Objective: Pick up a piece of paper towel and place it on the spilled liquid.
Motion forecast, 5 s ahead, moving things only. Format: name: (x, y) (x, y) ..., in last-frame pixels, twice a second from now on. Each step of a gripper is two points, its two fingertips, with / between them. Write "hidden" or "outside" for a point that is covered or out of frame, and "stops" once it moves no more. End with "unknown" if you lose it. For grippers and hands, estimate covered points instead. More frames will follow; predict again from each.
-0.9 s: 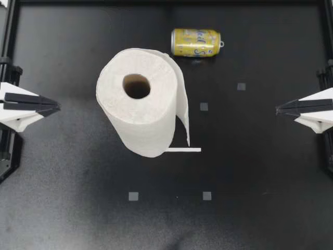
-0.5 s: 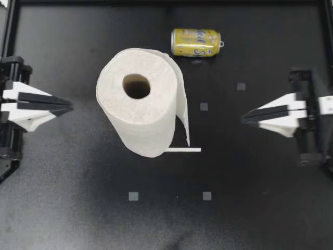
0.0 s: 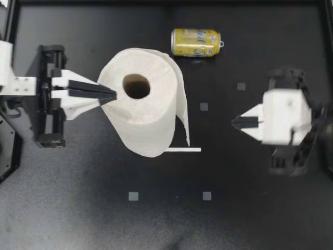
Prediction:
white paper towel sheet: (181, 95) (181, 95) (181, 95) (181, 95) (185, 93) (193, 93) (203, 95) (216, 91) (234, 79) (245, 69) (245, 60)
left gripper: (117, 94)/(117, 97) (118, 87)/(118, 91) (116, 87)/(116, 91) (116, 87)/(115, 92) (116, 87)/(115, 92) (115, 86)/(115, 90) (114, 83)/(114, 88) (114, 81)/(113, 86) stops
right gripper: (232, 124)/(232, 121) (213, 138)/(215, 135) (192, 152)/(214, 130) (175, 132)/(201, 116) (179, 108)/(199, 97) (195, 96)/(209, 89) (219, 91)/(226, 88) (241, 80)/(244, 78) (259, 58)/(262, 56) (266, 38)/(269, 36) (254, 21)/(257, 19)

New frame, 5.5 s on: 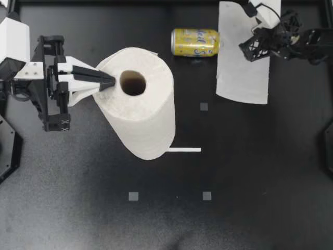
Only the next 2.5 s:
left gripper: (116, 79)/(115, 83) (116, 79)/(115, 83) (116, 77)/(115, 81) (98, 69)/(98, 73) (93, 71)/(93, 75) (92, 76)/(92, 80)
right gripper: (242, 5)/(246, 3) (239, 5)/(253, 0) outside (241, 19)/(254, 2) (246, 41)/(254, 27) (252, 69)/(254, 58)

